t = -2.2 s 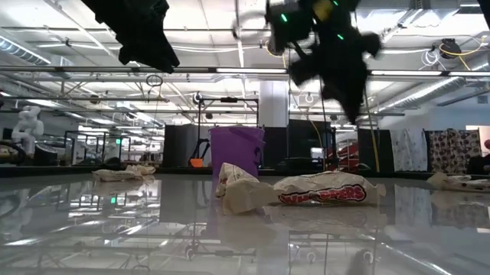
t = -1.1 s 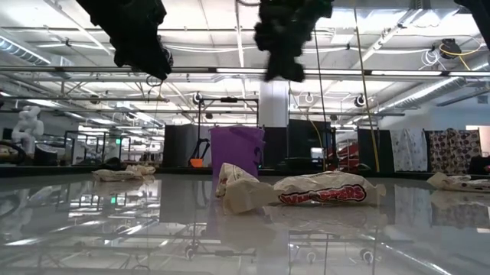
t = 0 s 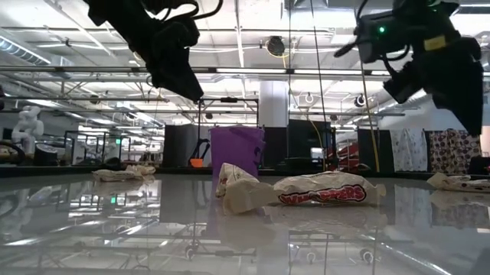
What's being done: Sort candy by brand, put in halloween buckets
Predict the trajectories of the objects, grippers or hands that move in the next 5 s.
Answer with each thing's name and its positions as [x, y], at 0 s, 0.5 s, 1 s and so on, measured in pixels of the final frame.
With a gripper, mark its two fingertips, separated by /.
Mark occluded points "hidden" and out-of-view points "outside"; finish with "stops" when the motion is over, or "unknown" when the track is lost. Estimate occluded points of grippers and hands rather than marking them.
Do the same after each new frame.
beige Whoppers candy packet: [455, 180] [455, 180] [455, 180] [455, 180] [454, 180] [450, 181] [394, 155] [318, 115] hidden hidden hidden
beige Whoppers candy packet: [466, 185] [466, 185] [466, 185] [466, 185] [466, 185] [466, 185] [433, 184] [384, 182] stops
robot's left gripper: [199, 99]/[202, 95] [198, 100]/[202, 94] [198, 124]/[201, 121] [197, 130]/[202, 125] [199, 127]/[204, 121] [200, 126]/[204, 120] [199, 125]/[204, 119] [199, 101]/[202, 93] [192, 68]/[197, 59] [173, 83]/[178, 76] [143, 78]/[147, 75]
robot's right gripper: [479, 131]/[480, 136] [469, 147]/[471, 153] [446, 152]/[452, 155] [426, 159]/[410, 155] [469, 187]/[443, 181] [465, 202]/[441, 196] [402, 181]/[400, 180] [261, 82]/[261, 82] [228, 115]/[230, 116] [225, 112]/[233, 116] [197, 89]/[205, 95]

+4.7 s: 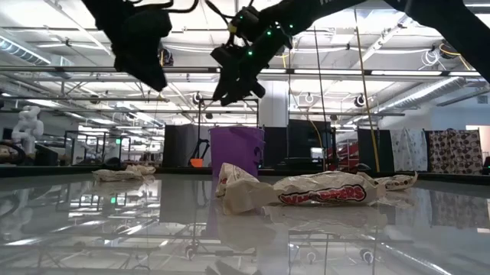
beige Whoppers candy packet: [118, 176] [118, 176] [118, 176] [118, 176] [121, 176] [121, 158] [167, 114] hidden hidden hidden hidden
robot's left gripper: [163, 90]/[167, 85] [133, 68]/[138, 66] [117, 69]/[121, 65] [117, 70]/[122, 66] [118, 74]/[123, 69] [122, 77]/[127, 73] [130, 71]/[135, 66] [135, 67]/[139, 61] [135, 67]/[140, 61] [133, 73]/[140, 68] [134, 97]/[143, 95]
robot's right gripper: [215, 100]/[222, 104] [174, 65]/[182, 74] [120, 92]/[131, 99] [104, 153]/[114, 155] [114, 172]/[123, 171] [120, 172]/[122, 172] [155, 95]/[155, 96] [233, 101]/[233, 101] [239, 114]/[241, 115] [237, 113]/[241, 114] [223, 78]/[225, 81]

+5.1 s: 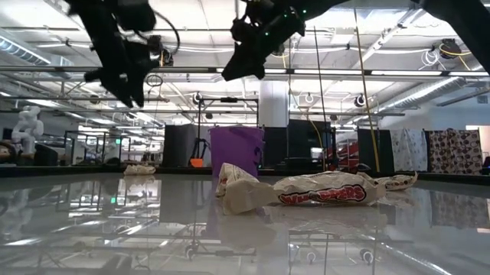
beige Whoppers candy packet: [135, 170] [135, 170] [135, 170] [127, 170] [140, 154] [153, 138] [183, 95] [202, 65] [203, 59] stops
robot's left gripper: [133, 106]/[142, 105] [114, 154]/[125, 157] [126, 167]/[137, 169] [122, 170]/[133, 173] [123, 177]/[130, 179] [134, 162]/[140, 162] [190, 92]/[193, 87] [202, 65]/[203, 57] [200, 60]/[200, 52] stops
robot's right gripper: [223, 75]/[225, 78] [220, 72]/[223, 77] [219, 72]/[223, 78] [223, 76]/[226, 81] [224, 77]/[227, 82] [223, 76]/[227, 82] [219, 69]/[221, 74] [201, 46]/[200, 48] [209, 54]/[206, 49] [209, 58]/[205, 52] [203, 56]/[202, 53]

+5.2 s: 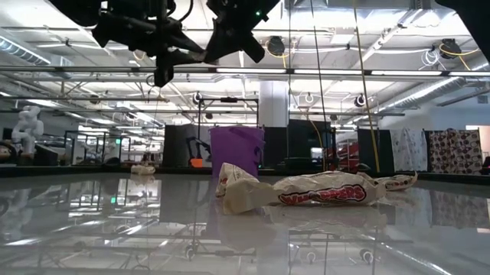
beige Whoppers candy packet: [203, 57] [231, 87] hidden hidden hidden hidden hidden hidden hidden hidden hidden
beige Whoppers candy packet: [326, 189] [326, 189] [326, 189] [326, 189] [326, 189] [326, 189] [326, 189] [326, 189] [327, 190] [331, 191] [298, 151]
robot's left gripper: [201, 61]/[202, 52] [175, 94]/[184, 83] [146, 117]/[159, 110] [136, 123]/[150, 121] [142, 152]/[158, 152] [170, 144]/[183, 142] [179, 143]/[187, 141] [182, 142]/[188, 141] [181, 144]/[186, 141] stops
robot's right gripper: [204, 56]/[204, 56] [231, 88]/[231, 88] [235, 111]/[237, 110] [234, 89]/[237, 91] [273, 67]/[275, 76] [366, 42]/[352, 62] [359, 36]/[335, 69] [326, 95]/[304, 109] [315, 141]/[301, 149] [309, 201]/[301, 201] [288, 182]/[286, 183]

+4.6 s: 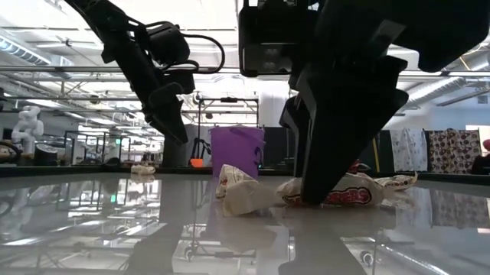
beige Whoppers candy packet: [332, 191] [290, 141] [261, 98] [236, 56] [243, 105] hidden hidden hidden hidden hidden hidden
robot's left gripper: [181, 144]/[185, 141] [179, 145]/[183, 143] [173, 148]/[174, 147] [170, 149]/[173, 148] [162, 146]/[171, 144] [161, 136]/[176, 131] [147, 135]/[164, 133] [149, 133]/[160, 134] [165, 130]/[172, 130] [173, 128]/[181, 125] [173, 128]/[181, 125]
robot's right gripper: [309, 202]/[301, 202] [272, 163]/[271, 163] [232, 60]/[232, 60] [226, 53]/[226, 53] [233, 107]/[233, 107] [239, 111]/[242, 112] [260, 100]/[262, 102] [310, 87]/[311, 97] [354, 117]/[353, 128] [379, 165]/[373, 170] [372, 179]/[367, 181]

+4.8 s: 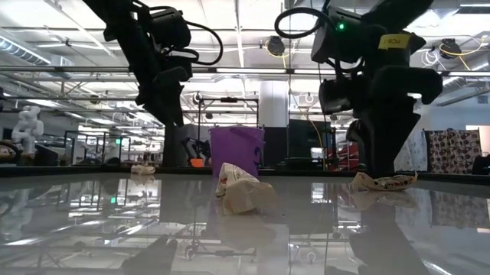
beige Whoppers candy packet: [384, 182] [387, 182] [373, 172] [313, 115] [252, 64] [236, 88] hidden hidden hidden hidden hidden
robot's left gripper: [173, 128]/[181, 125] [173, 128]/[181, 125] [173, 128]/[181, 125] [166, 130]/[173, 126] [158, 91]/[167, 84] [148, 84]/[159, 80] [142, 91]/[154, 87] [155, 94]/[165, 91] [168, 101]/[175, 97] [163, 113]/[170, 109] [157, 121]/[166, 116]
robot's right gripper: [378, 176]/[372, 181] [381, 189]/[376, 191] [376, 188]/[376, 188] [313, 117]/[313, 117] [239, 38]/[239, 38] [234, 86]/[234, 86] [232, 102]/[234, 104] [219, 70]/[221, 74] [197, 25]/[197, 33] [222, 3]/[222, 16] [311, 35]/[300, 45]

